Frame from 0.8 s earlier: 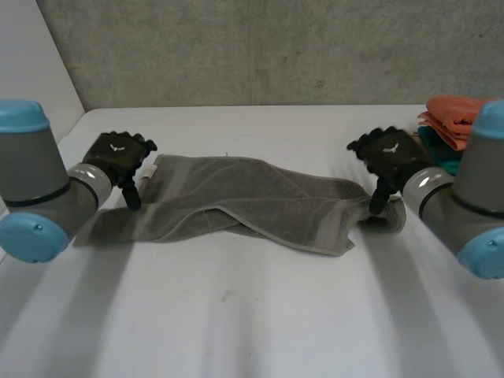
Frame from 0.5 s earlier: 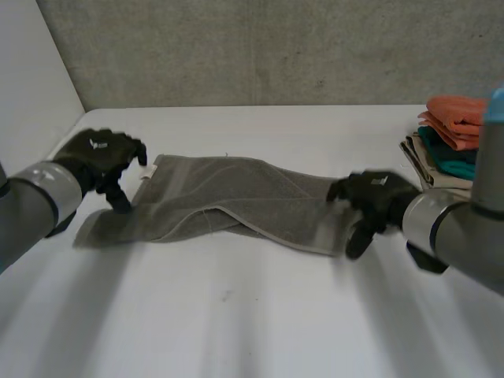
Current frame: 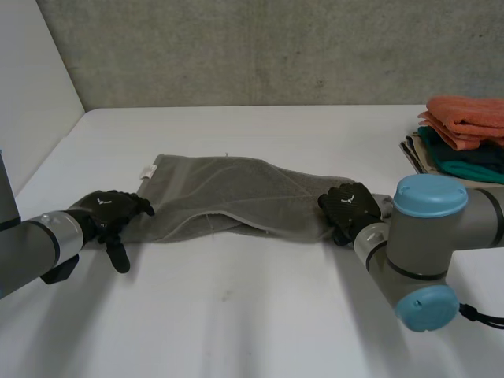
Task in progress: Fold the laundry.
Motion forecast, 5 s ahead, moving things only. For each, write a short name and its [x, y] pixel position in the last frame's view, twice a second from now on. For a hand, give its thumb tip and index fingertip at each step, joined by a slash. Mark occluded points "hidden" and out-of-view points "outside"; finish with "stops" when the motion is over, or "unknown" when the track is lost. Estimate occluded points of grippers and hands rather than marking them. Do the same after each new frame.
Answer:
gray towel: [241, 202] [254, 197] [244, 201] [240, 202] [242, 202] [249, 198] [244, 194] [241, 199] [246, 209] [250, 218] [242, 138]
left black-gloved robot hand: [123, 269]/[151, 213] [116, 254]/[141, 210] [125, 212]/[138, 194] [112, 207]/[128, 176] [110, 251]/[132, 213] [109, 247]/[128, 220] [85, 186]/[108, 167] [81, 166]/[104, 147] [100, 183]/[117, 167] [115, 197]/[127, 182] [87, 89]/[97, 77]
right black-gloved robot hand: [340, 242]/[328, 221] [365, 160]/[356, 140] [370, 187]/[361, 173] [371, 174]/[363, 157] [371, 173]/[364, 156] [373, 173]/[365, 157] [416, 186]/[403, 174] [433, 206]/[416, 191] [416, 223]/[397, 202] [401, 239]/[383, 215] [400, 88]/[390, 70]

